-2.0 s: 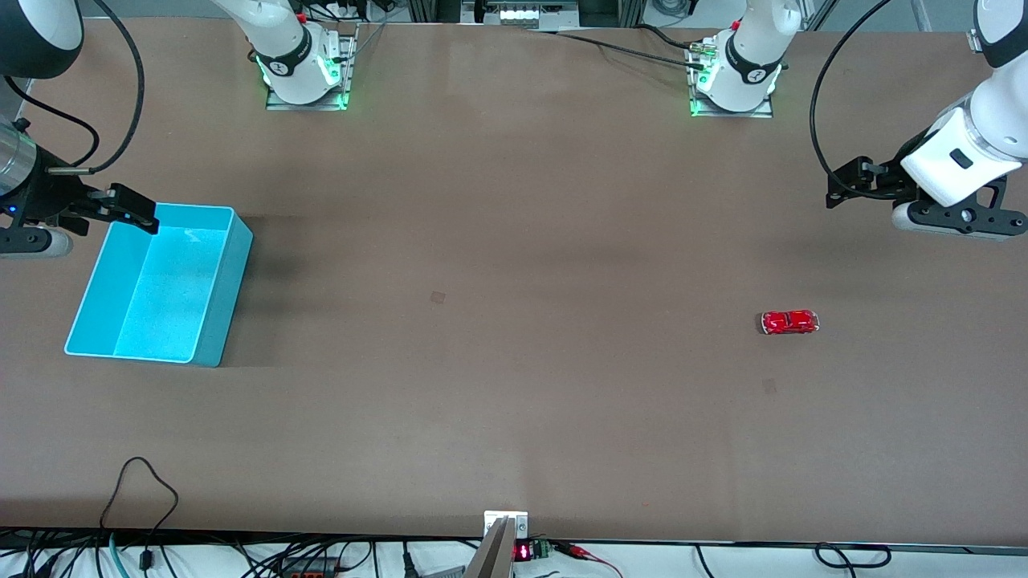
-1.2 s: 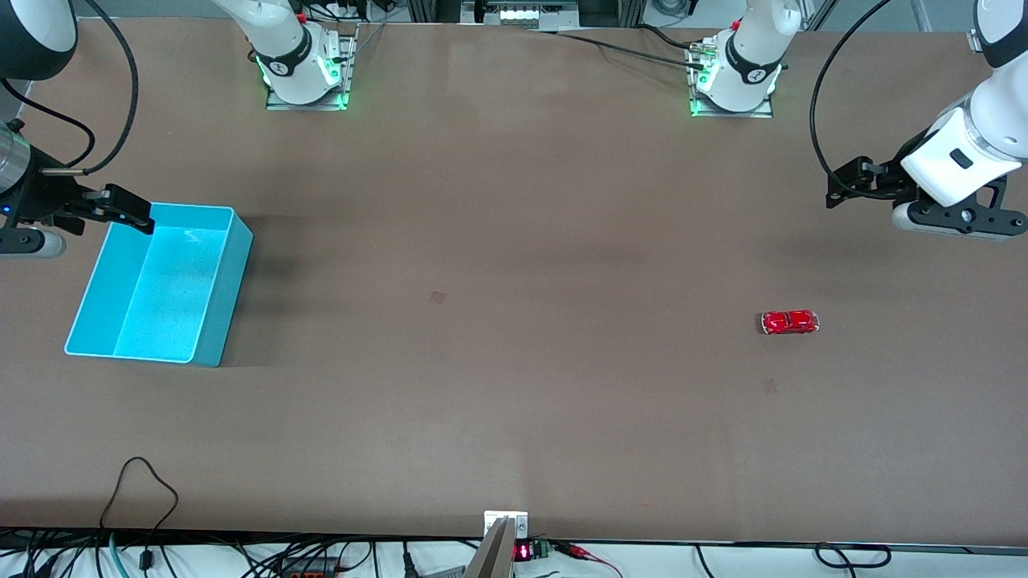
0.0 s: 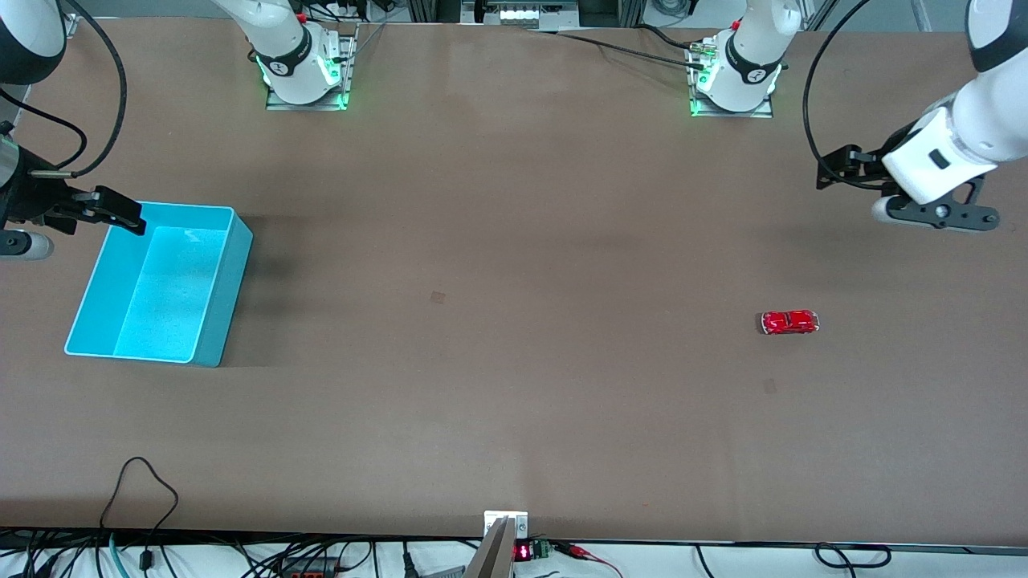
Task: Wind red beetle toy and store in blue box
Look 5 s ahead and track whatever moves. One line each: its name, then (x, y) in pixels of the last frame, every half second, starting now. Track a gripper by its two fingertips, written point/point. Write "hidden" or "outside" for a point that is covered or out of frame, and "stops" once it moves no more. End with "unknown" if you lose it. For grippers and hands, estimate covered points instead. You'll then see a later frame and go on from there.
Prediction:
red beetle toy car: (789, 323) (789, 323) (789, 323) (789, 323) (789, 323) (789, 323) (789, 323) (789, 323) (789, 323) (798, 322) (824, 320)
robot's left gripper: (821, 183)/(880, 191) (808, 184)/(864, 197) (843, 197)/(890, 234) (849, 229)/(878, 278) (824, 275)/(845, 321) (800, 292)/(818, 333) (796, 299)/(809, 340) (796, 300)/(806, 338) (792, 311)/(797, 329) (794, 311)/(798, 329) (821, 308)/(826, 326)
robot's right gripper: (77, 228)/(140, 229) (78, 228)/(141, 229) (78, 228)/(141, 229) (78, 228)/(141, 229) (82, 231)/(144, 232) (94, 238)/(154, 238) (99, 240)/(159, 240) (105, 246)/(164, 242) (101, 249)/(159, 242) (108, 240)/(165, 234) (107, 236)/(164, 230)

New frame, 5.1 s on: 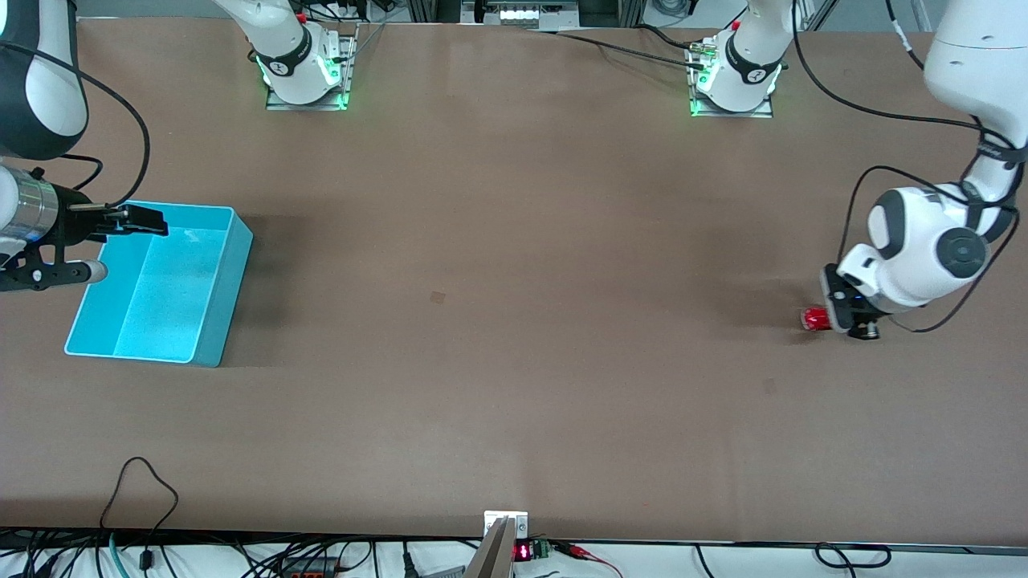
red beetle toy car: (830, 320) (858, 318) (822, 318) (757, 318) (579, 315) (398, 311) (296, 310) (269, 310) stops
robot's left gripper: (834, 307)/(839, 326) (864, 307)/(868, 325) (863, 305)/(869, 329) (863, 300)/(871, 342) (869, 276)/(882, 322) (881, 243)/(910, 291) (871, 239)/(905, 285) (845, 219)/(893, 255) (828, 218)/(885, 239) (836, 213)/(901, 214) (827, 186)/(891, 192)
robot's right gripper: (108, 236)/(163, 230) (118, 229)/(168, 224) (148, 238)/(196, 231) (181, 239)/(225, 229) (199, 254)/(238, 230) (201, 265)/(237, 237) (213, 274)/(249, 243) (217, 291)/(247, 254) (242, 321)/(263, 283) (248, 326)/(268, 289) (254, 324)/(264, 304)

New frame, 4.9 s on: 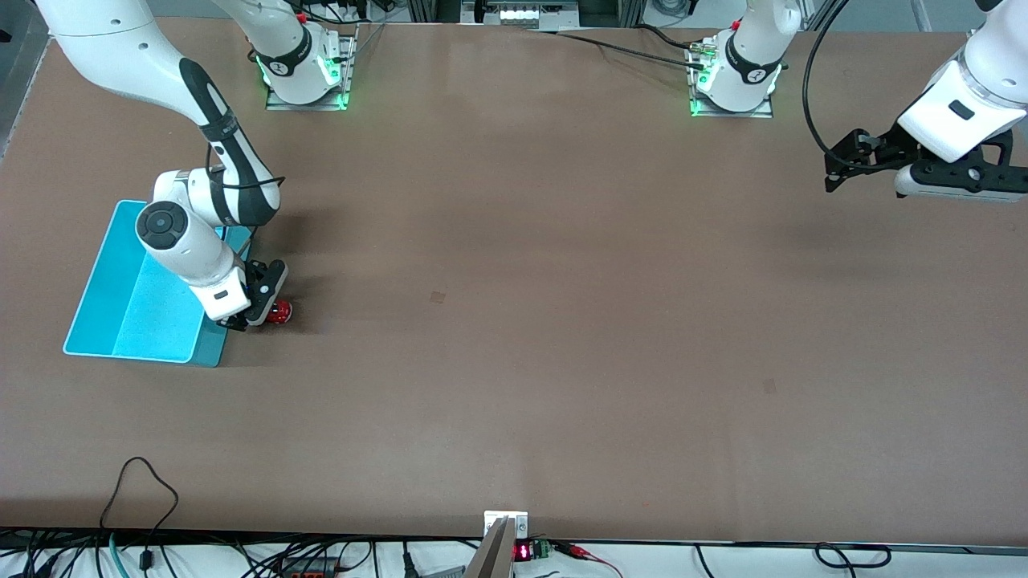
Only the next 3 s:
red beetle toy car: (263, 310) (269, 325) (267, 328) (190, 298) (159, 281) (178, 281) (188, 284)
robot's right gripper: (253, 324)/(267, 298) (256, 330)/(266, 314) (267, 335)/(284, 320) (177, 297)/(199, 293) (144, 278)/(165, 280) (161, 279)/(182, 282) (134, 280)/(179, 285)

